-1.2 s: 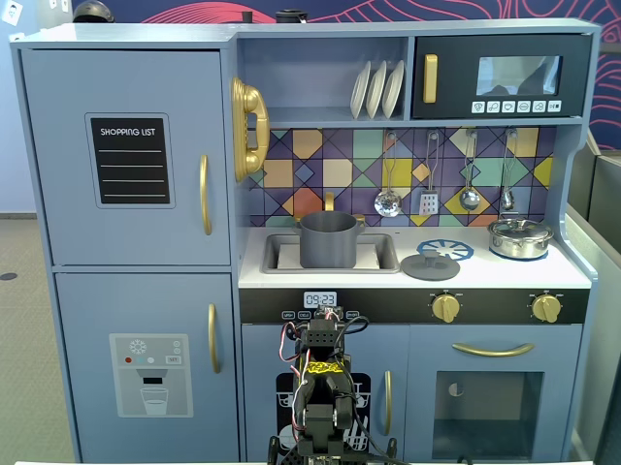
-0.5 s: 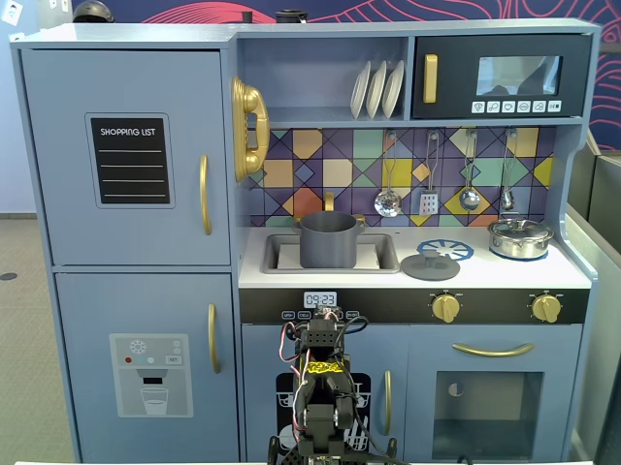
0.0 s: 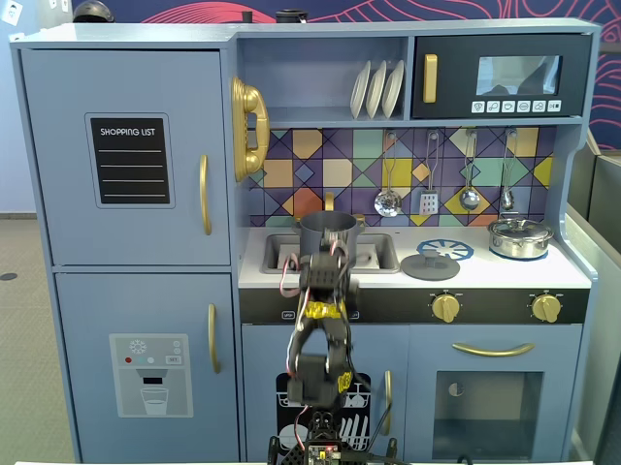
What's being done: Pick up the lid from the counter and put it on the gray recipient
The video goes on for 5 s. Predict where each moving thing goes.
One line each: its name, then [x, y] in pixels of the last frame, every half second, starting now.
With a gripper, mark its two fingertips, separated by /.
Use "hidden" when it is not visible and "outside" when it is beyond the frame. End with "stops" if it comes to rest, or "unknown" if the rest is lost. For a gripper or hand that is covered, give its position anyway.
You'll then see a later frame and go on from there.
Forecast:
gray pot lid: [430, 266] [430, 266] [430, 266] [430, 266] [430, 266] [433, 265] [431, 265] [409, 220] [355, 205] [331, 211] [328, 216]
black robot gripper: [332, 282]/[343, 284] [369, 263]/[393, 265] [403, 261]/[431, 262] [417, 262]/[443, 265] [423, 256]/[449, 260] [427, 256]/[442, 258] [427, 256]/[437, 257] [406, 210]/[415, 212] [350, 196]/[360, 197] [326, 202]/[336, 202] [323, 208]/[333, 208]

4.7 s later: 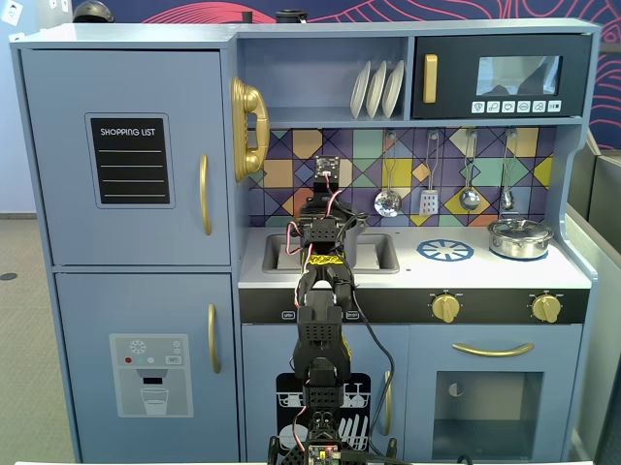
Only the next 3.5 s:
black robot gripper: [323, 205]/[333, 205] [323, 209]/[333, 209] [321, 210]/[336, 210] [312, 212]/[338, 213] [311, 246]/[334, 246] [322, 331]/[334, 331] [324, 337]/[333, 337] [326, 341]/[333, 341]

